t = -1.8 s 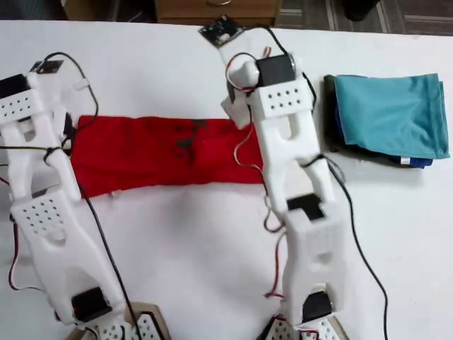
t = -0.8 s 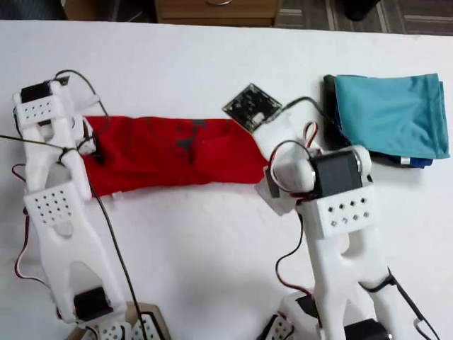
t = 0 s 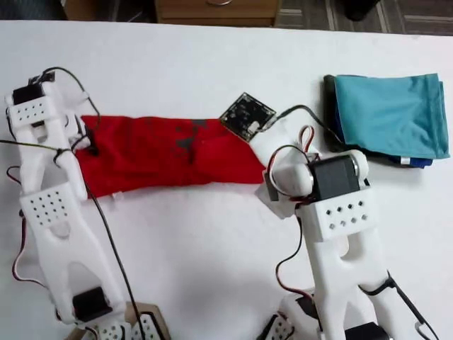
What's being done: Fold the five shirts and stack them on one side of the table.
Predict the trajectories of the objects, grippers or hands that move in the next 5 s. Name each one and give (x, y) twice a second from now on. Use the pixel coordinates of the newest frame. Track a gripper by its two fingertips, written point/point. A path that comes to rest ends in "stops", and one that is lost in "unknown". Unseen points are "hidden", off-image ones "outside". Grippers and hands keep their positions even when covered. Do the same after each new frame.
red shirt: (176, 152) (176, 152) (160, 158) (125, 166) (152, 158) (178, 156) (179, 159) (180, 159) (181, 160) (182, 161) (184, 163)
left gripper: (97, 154)/(92, 157) (98, 156)/(93, 158) (70, 162)/(65, 164) (34, 164)/(29, 166) (122, 140)/(117, 140) (200, 137)/(195, 135) (211, 148)/(205, 145) (177, 137)/(164, 133) (187, 157)/(174, 152) (196, 178)/(184, 170) (191, 190)/(183, 185)
right gripper: (276, 202)/(285, 196) (285, 217)/(294, 210) (314, 231)/(321, 227) (302, 246)/(309, 242) (305, 254)/(311, 251) (305, 254)/(311, 251) (305, 254)/(311, 251) (305, 254)/(311, 251) (311, 253)/(317, 251) (316, 251)/(323, 251) (316, 251)/(323, 251)

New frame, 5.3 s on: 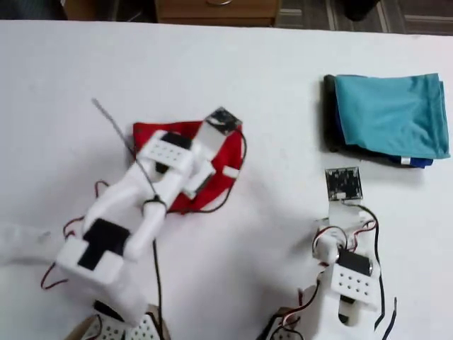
left gripper: (188, 198)/(183, 194) (210, 181)/(203, 176) (191, 166)/(181, 160) (153, 154)/(145, 151) (142, 150)/(137, 149) (142, 147)/(137, 146) (139, 148)/(134, 147) (133, 150)/(127, 150) (110, 161)/(98, 161) (80, 168)/(70, 169) (74, 171)/(65, 172)
right gripper: (316, 251)/(323, 251) (316, 251)/(323, 251) (316, 251)/(323, 251) (304, 240)/(311, 238) (261, 192)/(272, 187) (222, 142)/(232, 138) (216, 135)/(223, 132) (220, 123)/(228, 120) (207, 132)/(220, 127) (196, 157)/(211, 151) (191, 158)/(203, 153)

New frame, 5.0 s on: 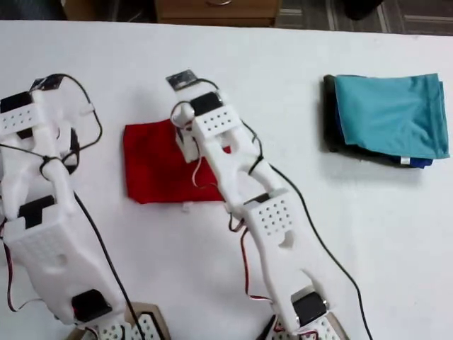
red shirt: (180, 160) (181, 162) (183, 162) (193, 153) (203, 144) stops
left gripper: (74, 171)/(65, 172) (69, 162)/(61, 164) (64, 155)/(58, 157) (64, 155)/(58, 157) (64, 155)/(58, 157) (64, 155)/(58, 157) (69, 159)/(62, 161) (50, 168)/(44, 171) (32, 175)/(25, 179) (38, 171)/(31, 175) (42, 169)/(35, 171)
right gripper: (191, 158)/(203, 153) (193, 163)/(201, 159) (197, 163)/(203, 160) (212, 140)/(221, 136) (226, 116)/(239, 112) (200, 133)/(213, 127) (199, 127)/(207, 123) (178, 138)/(186, 133) (165, 143)/(175, 138) (203, 117)/(216, 112) (213, 133)/(226, 129)

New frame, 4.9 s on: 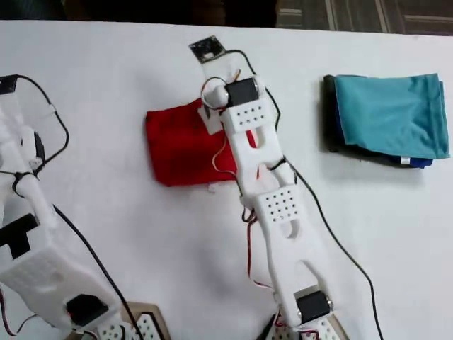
red shirt: (202, 142) (202, 142) (205, 144) (251, 115) (306, 101) (352, 109) (388, 116) stops
left gripper: (42, 169)/(35, 171) (42, 169)/(35, 171) (40, 169)/(33, 172) (38, 170)/(32, 173) (43, 168)/(36, 171) (50, 165)/(44, 167) (57, 162)/(50, 164) (57, 162)/(50, 164) (57, 162)/(50, 164) (56, 165)/(49, 167) outside
right gripper: (212, 130)/(226, 125) (214, 145)/(224, 142) (217, 145)/(223, 143) (257, 115)/(263, 113) (313, 102)/(319, 100) (367, 112)/(373, 111) (411, 118)/(418, 118) (418, 112)/(430, 115) (414, 110)/(425, 113) (404, 118)/(412, 120) (389, 110)/(398, 112)

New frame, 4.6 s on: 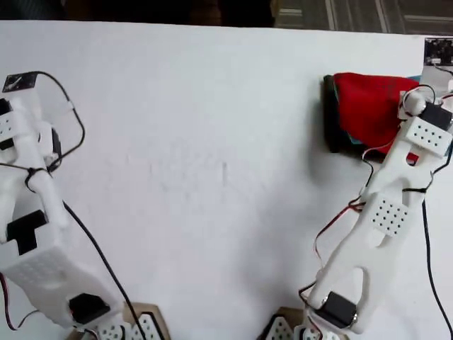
white shirt: (21, 273) (21, 273) (21, 273) (21, 273) (21, 271) (20, 268) (20, 264) (41, 231) (65, 216) (71, 215) (71, 215)
left gripper: (56, 166)/(49, 167) outside outside outside outside outside outside (119, 159)/(113, 159) (151, 150)/(137, 150) (88, 182)/(67, 180) (50, 209)/(29, 205)
right gripper: (402, 120)/(410, 122) (385, 108)/(395, 110) (369, 96)/(379, 98) (331, 99)/(342, 99) (313, 128)/(324, 127) (308, 173)/(318, 171) (303, 216)/(311, 213) (298, 215)/(306, 212) (297, 214)/(306, 211) (252, 209)/(265, 203) (203, 198)/(221, 189)

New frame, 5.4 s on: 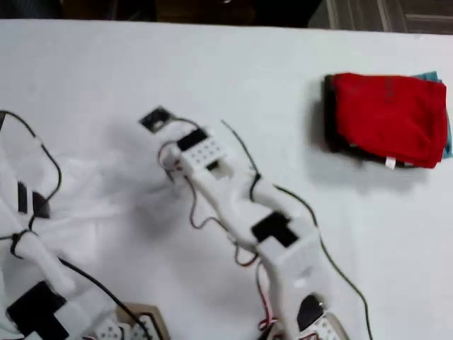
white shirt: (71, 215) (72, 213) (97, 194) (122, 174) (122, 174) (122, 174) (123, 170) (148, 164) (190, 159) (190, 167) (191, 176)
left gripper: (45, 218)/(23, 214) (44, 216)/(23, 212) (93, 229)/(72, 219) (142, 243)/(120, 226) (164, 239)/(148, 228) (168, 234)/(158, 229) (156, 214)/(150, 210) (136, 210)/(130, 206) (112, 224)/(105, 220) (111, 227)/(105, 223) (110, 231)/(104, 227)
right gripper: (177, 187)/(199, 176) (196, 187)/(205, 184) (229, 148)/(237, 146) (263, 108)/(269, 107) (262, 107)/(268, 106) (261, 107)/(268, 106) (262, 108)/(269, 106) (285, 100)/(292, 100) (322, 86)/(328, 88) (298, 113)/(304, 113) (273, 139)/(280, 138)

